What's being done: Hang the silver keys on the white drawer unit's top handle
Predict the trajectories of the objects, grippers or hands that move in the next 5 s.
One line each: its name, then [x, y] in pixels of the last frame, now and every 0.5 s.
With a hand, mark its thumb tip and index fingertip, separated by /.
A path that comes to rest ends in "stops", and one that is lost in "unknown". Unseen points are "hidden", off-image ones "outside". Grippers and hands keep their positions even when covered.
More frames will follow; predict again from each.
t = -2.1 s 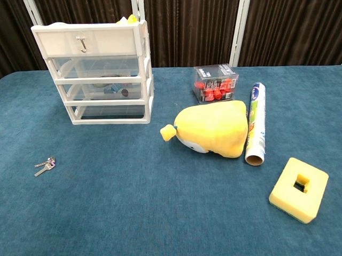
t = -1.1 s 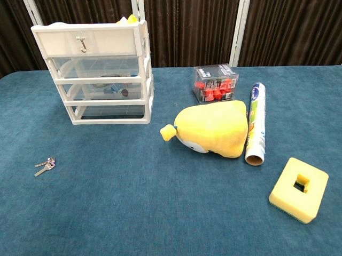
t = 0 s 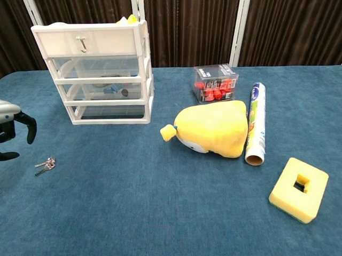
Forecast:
silver keys on a ring: [46, 166] [46, 166] [46, 166] [46, 166] [46, 166] [45, 166] [47, 159] [55, 117] [65, 77] [69, 61] [69, 58]
silver and black robot hand: [19, 155]/[30, 143] [39, 158]/[47, 148] [47, 159]/[55, 150] [47, 158]/[53, 150] [46, 163]/[50, 156] [47, 163]/[46, 158] [48, 158]/[45, 154] [52, 119]/[49, 114] [63, 78]/[58, 73] [67, 61]/[63, 56] [68, 59]/[63, 53]

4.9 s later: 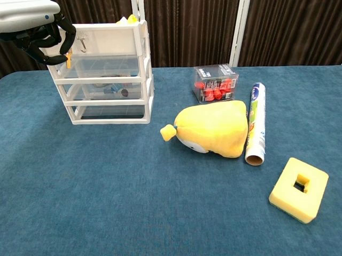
silver keys on a ring: [68, 58] [73, 61] [76, 67] [73, 60] [74, 57] [79, 56] [83, 58] [84, 55] [83, 58] [83, 60] [86, 61]
silver and black robot hand: [67, 58]/[62, 53] [71, 62]/[66, 56] [70, 69]/[67, 63] [68, 62]/[64, 55] [69, 59]/[66, 53] [76, 58]/[72, 52] [79, 60]/[75, 54] [80, 57]/[76, 51] [80, 59]/[76, 53] [80, 60]/[79, 53] [77, 52]/[86, 38]

